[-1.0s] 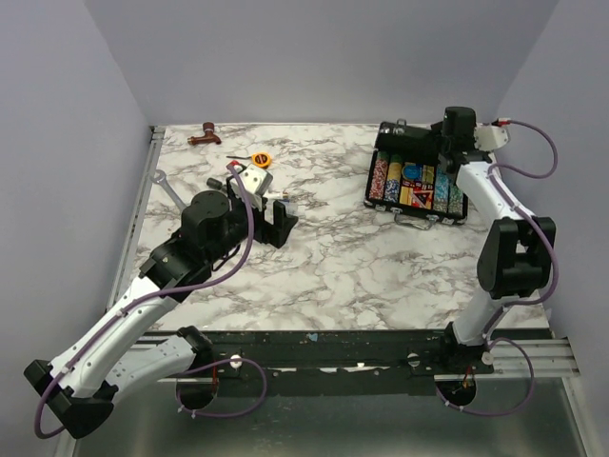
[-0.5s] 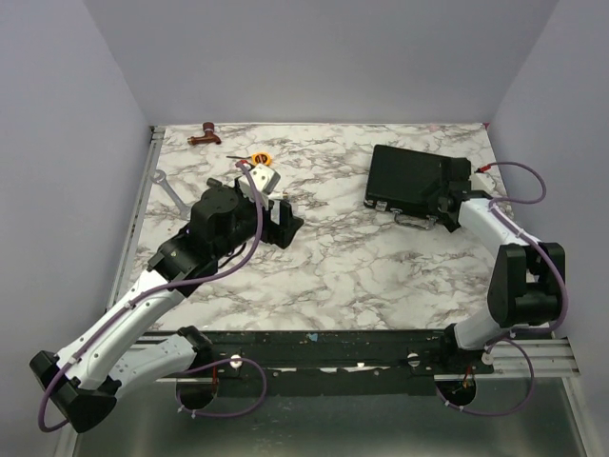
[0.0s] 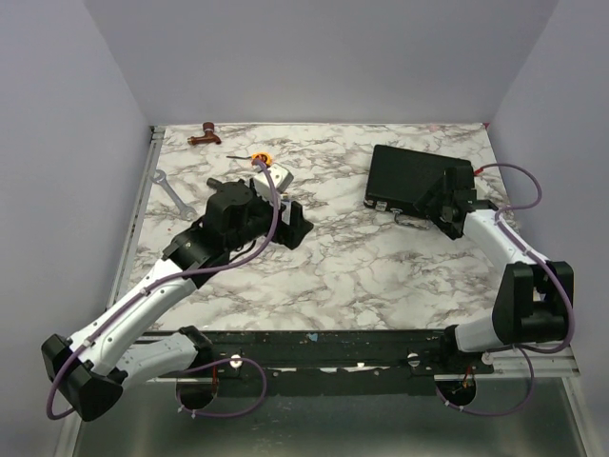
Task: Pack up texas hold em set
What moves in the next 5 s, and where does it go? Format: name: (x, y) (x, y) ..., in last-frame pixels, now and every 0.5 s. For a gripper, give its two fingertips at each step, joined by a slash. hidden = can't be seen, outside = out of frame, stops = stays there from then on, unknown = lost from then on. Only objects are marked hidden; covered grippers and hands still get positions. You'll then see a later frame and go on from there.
robot's left gripper: (288, 208)/(313, 224) (345, 214)/(362, 221) (396, 176)/(407, 176) (409, 183)/(417, 182) (392, 195)/(398, 193) (388, 198)/(392, 194) (387, 197)/(391, 193) (384, 194)/(388, 189) (388, 198)/(392, 193) stops
robot's right gripper: (421, 208)/(442, 228) (413, 205)/(433, 224) (417, 217)/(436, 238) (420, 210)/(428, 219) (387, 208)/(393, 214) (385, 201)/(387, 204) (384, 202)/(385, 204) (380, 200)/(381, 202) (374, 224)/(375, 225) (382, 222)/(387, 228) (451, 196)/(461, 212)

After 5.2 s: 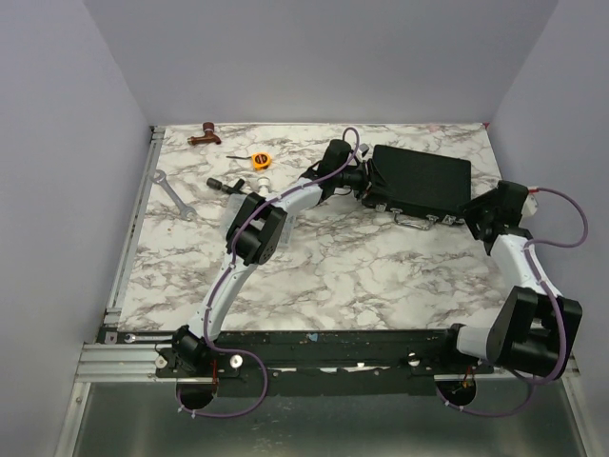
robot's right gripper: (462, 207)/(470, 221) (458, 222)/(461, 229) (448, 234)/(451, 240) (460, 222)/(465, 233) (458, 215)/(465, 228) (453, 221)/(458, 230) (448, 228)/(451, 237) (448, 227)/(454, 238) (455, 232)/(455, 232) (446, 224)/(446, 224) (451, 220)/(452, 222)

